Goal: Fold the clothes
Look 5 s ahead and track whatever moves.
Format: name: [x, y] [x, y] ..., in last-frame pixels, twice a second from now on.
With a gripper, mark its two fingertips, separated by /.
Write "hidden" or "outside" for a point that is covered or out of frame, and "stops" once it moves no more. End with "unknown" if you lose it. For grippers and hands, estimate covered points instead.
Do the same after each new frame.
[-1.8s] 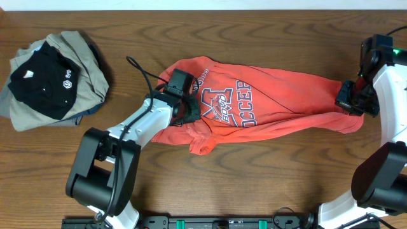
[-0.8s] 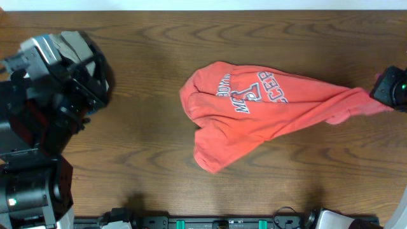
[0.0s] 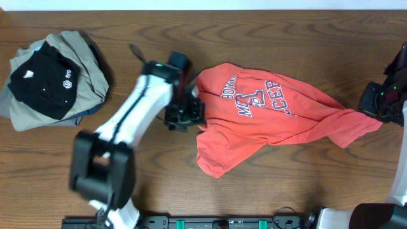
robot's left gripper: [190, 130]/[209, 128] [204, 141]/[221, 142] [200, 140]/[201, 140] [188, 126]/[202, 128] [189, 122]/[205, 124] [197, 133]/[198, 133] [172, 110]/[173, 110] [173, 113]/[173, 113] stops
robot's right gripper: [371, 112]/[371, 112] [372, 111]/[372, 111] [372, 111]/[372, 111] [372, 111]/[372, 111] [372, 111]/[372, 111] [366, 119]/[368, 120] [353, 135]/[357, 137] [341, 153]/[344, 156] [332, 156]/[341, 164] [345, 155]/[354, 165] [349, 157]/[359, 171]

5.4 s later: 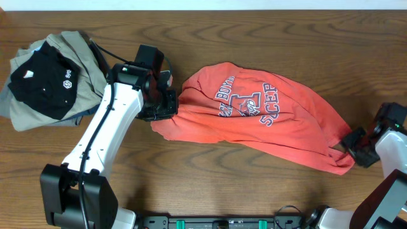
red soccer T-shirt: [258, 114] [258, 114] [258, 114] [258, 109] [250, 102] [233, 102] [240, 80] [238, 39] [222, 26] [258, 70] [252, 95]
robot's left gripper: [173, 114]/[174, 114] [173, 114]/[174, 114] [173, 115]/[174, 115] [172, 113]/[173, 113] [140, 60]/[141, 60] [114, 57]/[115, 57] [137, 8]/[138, 8] outside outside [163, 119]/[163, 119] [153, 154]/[153, 154]
robot's right gripper: [347, 146]/[354, 155] [346, 149]/[354, 157] [344, 155]/[351, 162] [351, 151]/[351, 151] outside outside [405, 32]/[405, 32] outside outside [379, 112]/[379, 112] [372, 159]/[372, 159]

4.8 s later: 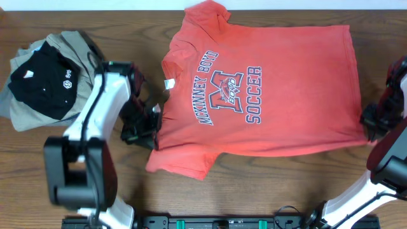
red soccer T-shirt: [254, 92] [249, 99] [249, 96] [250, 90] [250, 89] [251, 97] [248, 124] stops
robot's left gripper: [157, 150]/[158, 149] [148, 146]/[149, 146] [154, 93]/[155, 92] [152, 99]/[167, 93] [151, 118]/[166, 111] [159, 130]/[160, 129] [151, 166]/[152, 166] [136, 112]/[163, 103] [150, 59]/[176, 57] [178, 69]/[191, 69] [178, 68]/[179, 68]
robot's right gripper: [372, 144]/[372, 144] [379, 155]/[379, 155] [371, 114]/[371, 114] [346, 93]/[357, 102] [347, 131]/[357, 139] [353, 140]/[353, 140] [358, 171]/[358, 171] [368, 120]/[385, 137] [341, 99]/[360, 112] [335, 95]/[353, 104] [336, 84]/[350, 91]

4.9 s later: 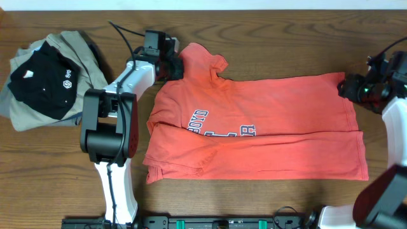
red soccer T-shirt: [249, 126] [249, 126] [249, 126] [250, 133] [251, 144] [252, 150] stops
robot's left gripper: [181, 69]/[181, 69] [177, 72]/[177, 72] [177, 73]/[177, 73] [172, 72]/[173, 71] [161, 113]/[162, 113] [158, 144]/[158, 144] [155, 146]/[162, 144] [172, 122]/[189, 120] [193, 123]/[209, 121] [198, 123]/[199, 123] [195, 135]/[196, 135]
robot's right gripper: [338, 85]/[353, 92] [330, 73]/[345, 78] [340, 74]/[340, 74] [346, 99]/[346, 99] [376, 130]/[376, 130] [372, 144]/[375, 146] [355, 136]/[362, 140] [334, 144]/[343, 150] stops

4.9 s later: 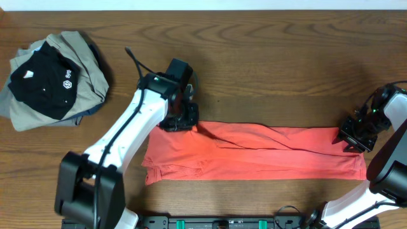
red soccer T-shirt: [252, 151] [252, 151] [252, 151] [252, 151] [252, 151] [250, 151] [250, 151] [250, 151] [252, 146] [256, 129] [258, 122]
robot's left gripper: [192, 129]/[194, 129] [223, 156]/[224, 156] [225, 141]/[233, 141] [184, 135]/[199, 133] [167, 152]/[178, 149] [152, 150]/[168, 145] [144, 135]/[163, 128] [153, 139]/[171, 133] [160, 149]/[178, 144] [170, 126]/[186, 121] [174, 108]/[190, 103]
robot's right gripper: [334, 144]/[343, 150] [334, 144]/[343, 151] [334, 144]/[343, 151] [334, 144]/[343, 151] [336, 142]/[347, 150] [344, 135]/[363, 144] [347, 150]/[370, 156] [349, 154]/[362, 159] [352, 151]/[360, 154] [358, 134]/[363, 136] [357, 116]/[362, 119]

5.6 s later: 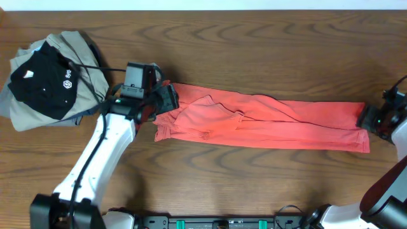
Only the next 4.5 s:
red soccer T-shirt: [258, 120] [258, 120] [258, 120] [257, 120] [249, 119] [238, 118] [232, 118] stops
robot's left gripper: [161, 101]/[179, 96] [160, 112]/[177, 107] [159, 112]/[177, 107] [159, 114]/[177, 109] [159, 116]/[177, 110] [158, 118]/[176, 112] [158, 118]/[176, 113] [158, 119]/[176, 114] [154, 119]/[177, 114] [150, 113]/[173, 110]
robot's right gripper: [360, 118]/[380, 126] [355, 131]/[373, 137] [355, 128]/[363, 130] [357, 129]/[357, 129] [331, 108]/[331, 108] [288, 111]/[288, 111] [269, 114]/[269, 114] [254, 116]/[262, 116] [272, 119]/[278, 119] [298, 123]/[306, 125]

